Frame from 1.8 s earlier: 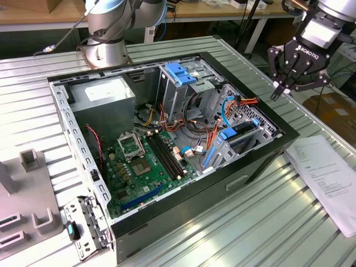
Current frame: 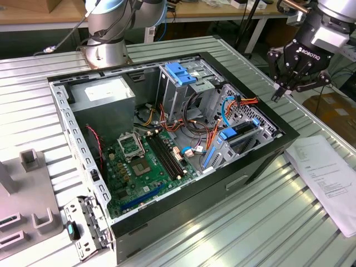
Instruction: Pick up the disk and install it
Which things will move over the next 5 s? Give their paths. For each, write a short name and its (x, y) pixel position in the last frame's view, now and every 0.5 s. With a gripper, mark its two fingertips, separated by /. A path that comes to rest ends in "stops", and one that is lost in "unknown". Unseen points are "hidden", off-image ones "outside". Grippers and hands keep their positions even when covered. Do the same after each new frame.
gripper: (275, 96)/(275, 96) (275, 97)/(275, 97) (269, 95)/(269, 95) (266, 94)/(266, 95) (263, 95)/(266, 96) (259, 97)/(268, 99) (258, 97)/(267, 98) (258, 96)/(267, 98) (258, 96)/(266, 97) (257, 97)/(266, 97) (253, 96)/(261, 97)

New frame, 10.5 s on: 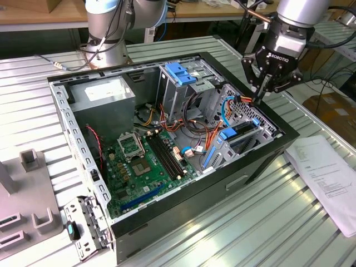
black SATA power connector: (255, 101) (254, 102) (253, 102) (252, 103) (251, 103) (249, 103) (248, 104) (247, 105) (246, 107) (247, 111) (247, 114)
gripper: (255, 98)/(258, 99) (254, 99)/(257, 100) (254, 99)/(257, 100) (253, 99)/(256, 100) (251, 100)/(254, 102) (250, 101)/(253, 102) (250, 101)/(252, 103) (247, 102)/(250, 104) (249, 104)/(251, 106) (249, 107)/(252, 109) (250, 110)/(252, 112)

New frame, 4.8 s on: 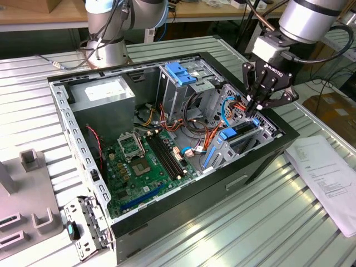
black SATA power connector: (248, 113) (247, 115) (246, 116) (246, 118) (246, 119) stops
gripper: (250, 109)/(252, 111) (249, 111)/(251, 113) (249, 113)/(251, 115) (249, 115)/(251, 117) (248, 115)/(250, 117) stops

